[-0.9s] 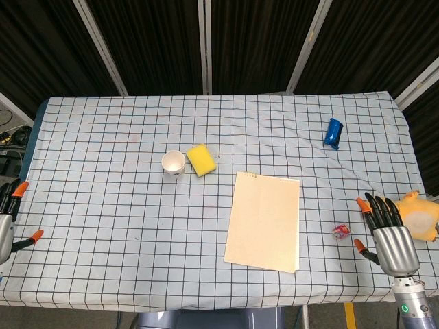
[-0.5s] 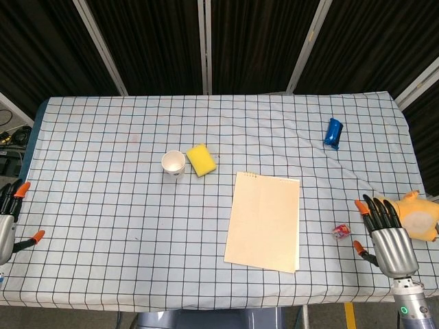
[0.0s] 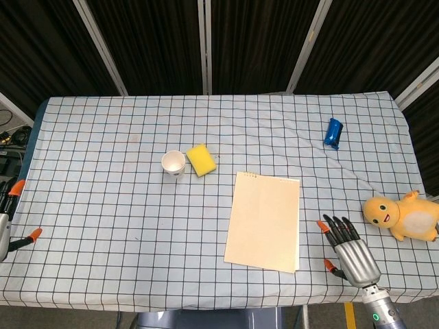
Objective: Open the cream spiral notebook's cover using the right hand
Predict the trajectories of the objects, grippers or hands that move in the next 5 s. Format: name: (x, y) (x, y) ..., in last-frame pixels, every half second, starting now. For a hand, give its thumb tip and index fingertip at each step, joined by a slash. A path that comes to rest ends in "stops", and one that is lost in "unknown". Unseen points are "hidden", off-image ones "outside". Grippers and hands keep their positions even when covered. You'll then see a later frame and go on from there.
cream spiral notebook: (265, 221) (265, 221) (265, 221) (265, 221) (265, 221) (262, 215) (256, 205) (253, 199) (264, 212) (276, 223) (281, 228)
right robot hand: (324, 260)/(318, 221) (309, 271)/(297, 234) (292, 276)/(278, 239) (292, 276)/(278, 240) (292, 273)/(279, 238) (291, 267)/(278, 235) (287, 254)/(275, 225) (284, 233)/(277, 217) (294, 228)/(291, 224) (312, 233)/(307, 230) (326, 226)/(321, 223)

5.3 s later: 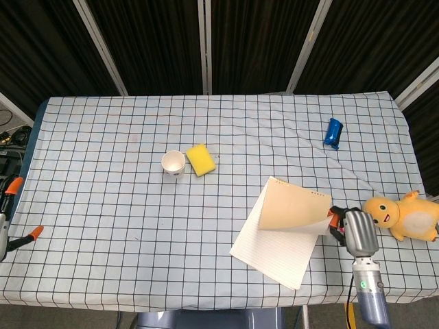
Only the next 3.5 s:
cream spiral notebook: (283, 230) (289, 223) (299, 209) (303, 199) stops
left robot hand: (43, 226)/(22, 178) (43, 225)/(23, 177) (42, 222)/(21, 173) (45, 218)/(24, 170) (46, 218)/(25, 170) (47, 218)/(25, 170) (47, 221)/(28, 173) (48, 224)/(31, 176)
right robot hand: (333, 216)/(329, 213) (352, 179)/(348, 176) (369, 147)/(365, 144) (378, 128)/(374, 125) (367, 125)/(372, 108) (355, 128)/(370, 97) (349, 158)/(366, 119) (357, 206)/(366, 165)

